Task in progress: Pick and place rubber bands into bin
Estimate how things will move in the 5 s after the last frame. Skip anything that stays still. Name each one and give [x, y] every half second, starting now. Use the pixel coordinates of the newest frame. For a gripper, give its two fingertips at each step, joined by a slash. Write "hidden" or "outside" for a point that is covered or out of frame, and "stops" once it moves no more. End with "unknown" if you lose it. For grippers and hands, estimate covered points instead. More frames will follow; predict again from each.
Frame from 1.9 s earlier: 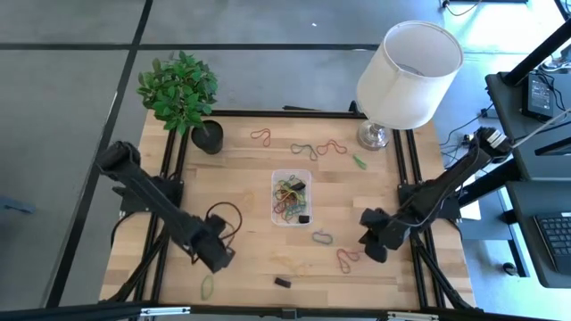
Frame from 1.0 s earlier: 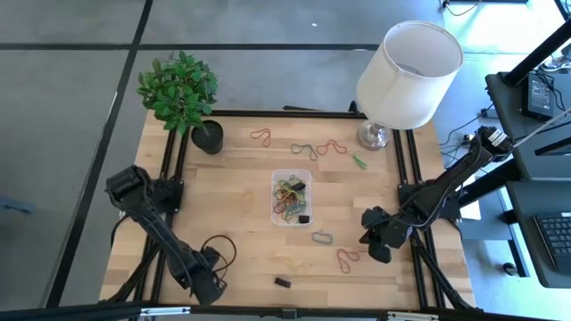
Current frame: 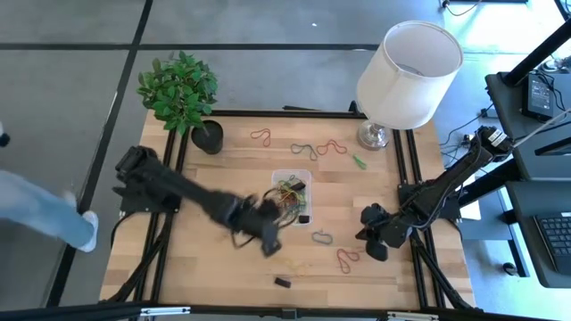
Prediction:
robot's left gripper: [274, 229]/[274, 229] [297, 194]/[297, 194] [296, 194]/[296, 195] [294, 183]/[295, 189] [264, 176]/[264, 176] [246, 175]/[246, 175] [244, 171]/[244, 171] [244, 171]/[244, 172] [244, 171]/[244, 171] [244, 170]/[244, 170] [247, 174]/[247, 174]
robot's right gripper: [356, 238]/[356, 238] [354, 235]/[354, 235] [353, 230]/[353, 230] [353, 229]/[353, 229] [340, 205]/[343, 201] [315, 165]/[321, 157] [295, 144]/[303, 137] [305, 144]/[311, 139] [308, 150]/[311, 147] [309, 143]/[309, 143] [297, 159]/[297, 159]

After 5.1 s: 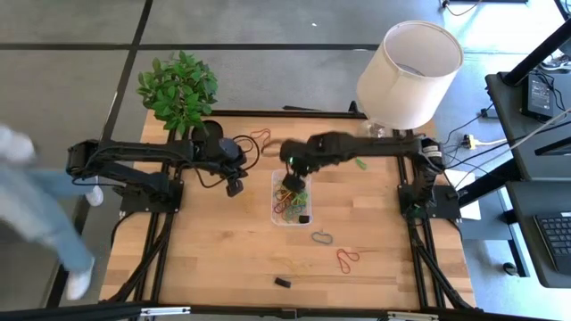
yellow rubber band: [249, 202] [249, 202] [249, 202] [249, 202] [249, 202] [249, 202] hidden hidden hidden hidden [290, 204]
robot's left gripper: [248, 175]/[248, 175] [249, 186]/[249, 186] [249, 185]/[249, 185] [249, 183]/[249, 185] [249, 184]/[249, 194] [249, 194]/[249, 199] [251, 199]/[251, 199] [282, 189]/[282, 189] [289, 202]/[289, 203] [273, 199]/[273, 203] [250, 216]/[250, 216]
robot's right gripper: [295, 167]/[295, 167] [292, 188]/[293, 187] [296, 190]/[299, 184] [317, 189]/[320, 183] [343, 205]/[348, 202] [348, 217]/[352, 214] [350, 222]/[354, 218] [350, 223]/[354, 219] [350, 225]/[354, 221] [352, 232]/[355, 226] [351, 254]/[351, 254]

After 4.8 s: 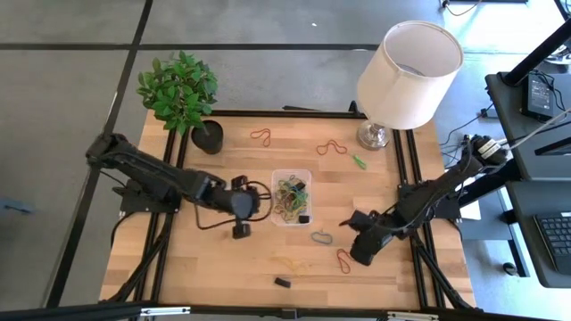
red rubber band: [346, 259] [346, 259] hidden hidden hidden hidden hidden [285, 206] stops
robot's left gripper: [259, 210]/[259, 211] [236, 219]/[236, 219] [230, 222]/[230, 222] [228, 226]/[228, 226] [228, 227]/[228, 227] [228, 227]/[228, 227] [228, 225]/[228, 225] [229, 224]/[229, 224] [229, 226]/[229, 226] [247, 238]/[247, 238] [281, 263]/[280, 266]
robot's right gripper: [353, 246]/[355, 243] [349, 257]/[349, 256] [343, 255]/[347, 250] [344, 252]/[344, 252] [309, 219]/[309, 219] [287, 200]/[287, 199] [292, 205]/[297, 200] [318, 222]/[323, 216] [329, 239]/[333, 235] [346, 245]/[348, 242] [361, 239]/[362, 237]

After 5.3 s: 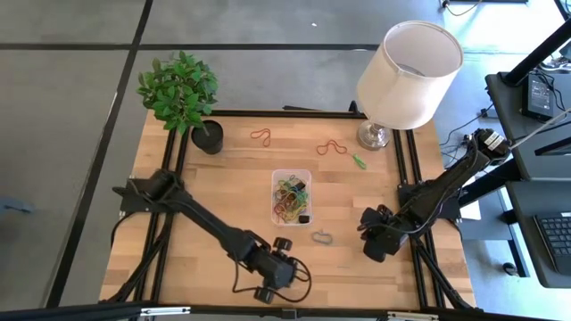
robot's left gripper: [288, 272]/[285, 282] [288, 281]/[283, 295] [278, 283]/[277, 285] [282, 269]/[282, 270] [292, 217]/[292, 217] [285, 207]/[284, 214] [265, 200]/[265, 202] [239, 206]/[239, 206] [231, 207]/[231, 207] stops
robot's right gripper: [362, 239]/[362, 237] [361, 240]/[362, 237] [361, 239]/[362, 237] [361, 239]/[361, 236] [357, 239]/[358, 236] [356, 239]/[357, 237] [349, 239]/[350, 237] [327, 228]/[327, 227] [326, 238]/[329, 232] stops

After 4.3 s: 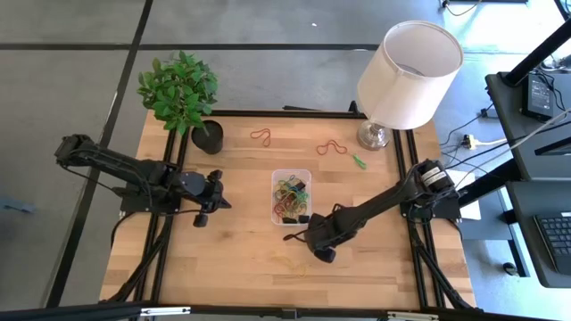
robot's left gripper: [231, 208]/[231, 208] [232, 208]/[232, 208] [232, 208]/[232, 208] [232, 207]/[232, 208] [232, 207]/[232, 207] [235, 206]/[234, 207] [254, 220]/[254, 220] [283, 248]/[281, 254] [286, 258]/[282, 269] [279, 263]/[278, 267] [282, 261]/[282, 261]
robot's right gripper: [327, 238]/[330, 232] [328, 238]/[328, 237] [310, 222]/[310, 222] [293, 190]/[293, 190] [296, 200]/[296, 199] [294, 202]/[298, 197] [314, 206]/[316, 200] [350, 219]/[351, 217] [354, 223]/[354, 221] stops

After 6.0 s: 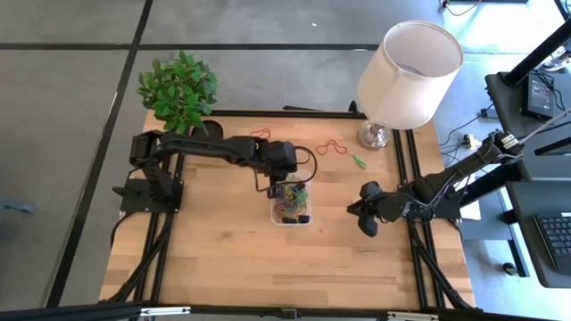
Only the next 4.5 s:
robot's left gripper: [288, 175]/[288, 176] [285, 172]/[285, 178] [269, 127]/[272, 135] [267, 132]/[272, 139] [266, 140]/[272, 146] [270, 151]/[270, 151] [280, 142]/[280, 142] [276, 144]/[282, 146] [266, 147]/[277, 148] [266, 150]/[273, 151]
robot's right gripper: [347, 212]/[348, 210] [344, 199]/[345, 197] [341, 186]/[342, 185] [339, 175]/[341, 173] [339, 173]/[340, 172] [339, 173]/[341, 172] [338, 181]/[340, 179] stops

